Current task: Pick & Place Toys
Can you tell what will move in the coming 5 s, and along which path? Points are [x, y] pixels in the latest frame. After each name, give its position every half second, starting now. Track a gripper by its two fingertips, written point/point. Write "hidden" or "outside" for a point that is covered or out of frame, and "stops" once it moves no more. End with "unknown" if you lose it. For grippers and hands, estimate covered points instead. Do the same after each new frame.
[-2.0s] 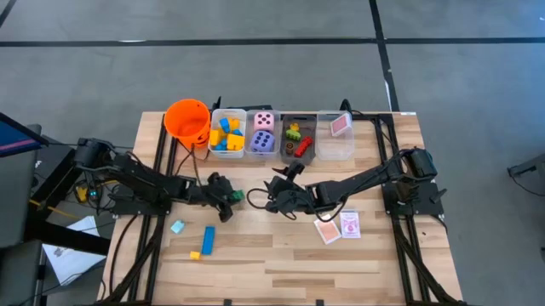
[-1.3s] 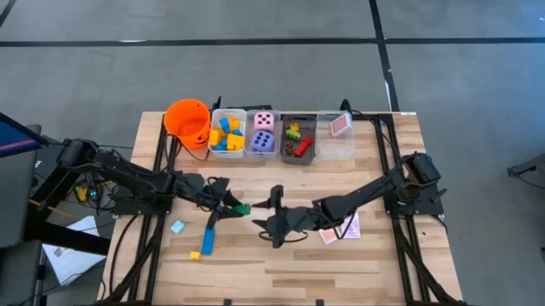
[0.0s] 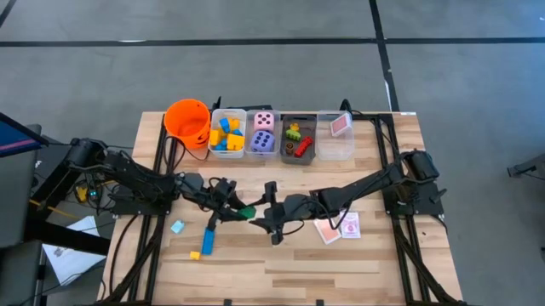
long green brick: [246, 212] [246, 213] [250, 204] [265, 181] [284, 156] hidden [291, 145] stops
robot's left gripper: [250, 211]/[248, 218] [250, 211]/[248, 217] [250, 200]/[245, 215] [237, 170]/[243, 184] [232, 161]/[240, 174] [232, 161]/[240, 174] [234, 188]/[234, 205] [201, 184]/[209, 200] [192, 181]/[206, 192] [194, 190]/[205, 199] [212, 200]/[216, 205]
robot's right gripper: [249, 222]/[247, 207] [248, 216]/[247, 209] [248, 214]/[248, 208] [263, 176]/[266, 171] [297, 147]/[301, 144] [288, 152]/[300, 141] [271, 198]/[278, 180] [267, 204]/[274, 185] stops

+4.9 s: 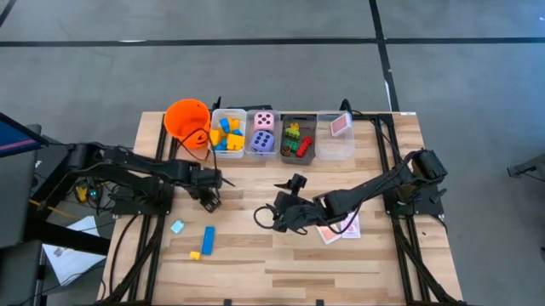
small green brick: hidden hidden [249, 197] [254, 195] [257, 192] [261, 186] [271, 169] [282, 151] hidden [296, 139] [296, 139]
robot's left gripper: [205, 197]/[209, 201] [241, 202]/[241, 207] [254, 197]/[252, 202] [259, 196]/[258, 202] [262, 192]/[260, 197] [262, 192]/[260, 197] [253, 179]/[250, 191] [242, 174]/[241, 188] [242, 175]/[241, 189] [239, 179]/[238, 193] [228, 213]/[221, 229]
robot's right gripper: [267, 203]/[274, 185] [263, 210]/[266, 190] [255, 213]/[258, 193] [252, 204]/[256, 184] [252, 204]/[256, 185] [253, 199]/[255, 189] [256, 195]/[258, 186] [278, 150]/[284, 145] [295, 131]/[302, 126] [279, 158]/[287, 148] [265, 215]/[268, 200]

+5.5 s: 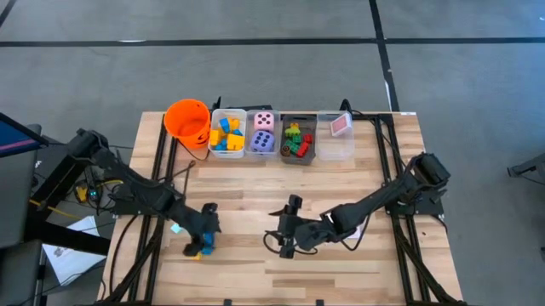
long blue brick: [208, 241] [208, 241] [208, 241] [208, 241] [208, 242] [208, 242] [222, 241] [237, 240] [251, 241] [261, 241] [263, 234]
robot's left gripper: [221, 234]/[215, 249] [210, 222]/[218, 231] [200, 227]/[212, 233] [207, 227]/[219, 234] [206, 230]/[218, 236] [209, 233]/[215, 235] [227, 235]/[231, 239] [251, 227]/[249, 235] [252, 238]/[248, 247] [267, 228]/[264, 237] [267, 226]/[265, 235]
robot's right gripper: [266, 230]/[269, 214] [263, 225]/[267, 210] [262, 216]/[267, 201] [264, 222]/[269, 207] [273, 234]/[276, 219] [275, 237]/[278, 222] [271, 242]/[273, 226] [261, 254]/[261, 236] [259, 256]/[259, 238] [257, 255]/[256, 237] [256, 248]/[256, 234]

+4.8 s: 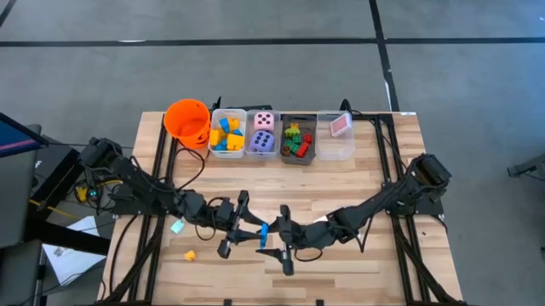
long blue brick: [263, 235] [270, 227] [287, 210] [292, 165] hidden [308, 141] stops
robot's left gripper: [267, 226]/[265, 235] [268, 225]/[264, 237] [248, 212]/[243, 226] [243, 214]/[240, 226] [244, 218]/[241, 228] [244, 218]/[241, 228] [250, 177]/[251, 188] [246, 179]/[246, 190] [223, 239]/[217, 250] [184, 221]/[187, 229] [174, 226]/[179, 233]
robot's right gripper: [256, 251]/[256, 234] [256, 245]/[256, 235] [275, 221]/[278, 212] [292, 166]/[297, 160] [295, 145]/[303, 137] [282, 182]/[288, 171] [281, 198]/[286, 187] [253, 216]/[253, 202] [261, 277]/[259, 262] [256, 249]/[258, 237] [253, 240]/[255, 228]

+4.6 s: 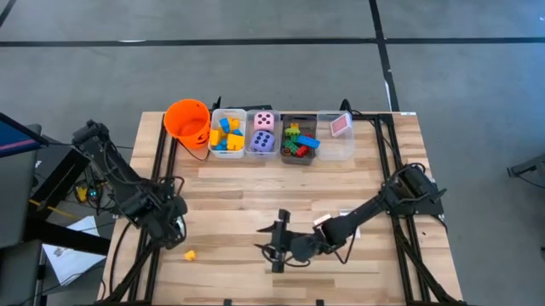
light blue brick: [177, 227] hidden hidden hidden hidden [196, 224] [207, 225] stops
robot's left gripper: [174, 223]/[178, 230] [171, 228]/[177, 234] [167, 229]/[174, 235] [168, 225]/[182, 235] [173, 228]/[186, 238] [169, 227]/[182, 236] [174, 226]/[187, 235] [192, 241]/[199, 253] [203, 236]/[208, 251] [213, 215]/[217, 232] [210, 211]/[216, 225]
robot's right gripper: [255, 244]/[257, 232] [253, 241]/[255, 229] [251, 234]/[254, 222] [251, 234]/[254, 222] [251, 232]/[253, 221] [250, 231]/[253, 219] stops

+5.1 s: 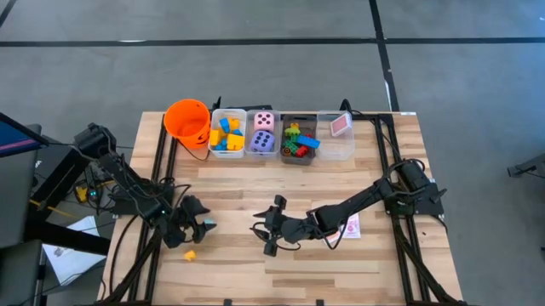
robot's left gripper: [210, 212]/[216, 225] [212, 216]/[218, 230] [210, 218]/[215, 233] [208, 217]/[212, 233] [207, 217]/[209, 234] [220, 221]/[223, 234] [232, 231]/[221, 258] [223, 209]/[225, 234] [189, 227]/[197, 243] [197, 229]/[210, 239] [201, 228]/[214, 237]

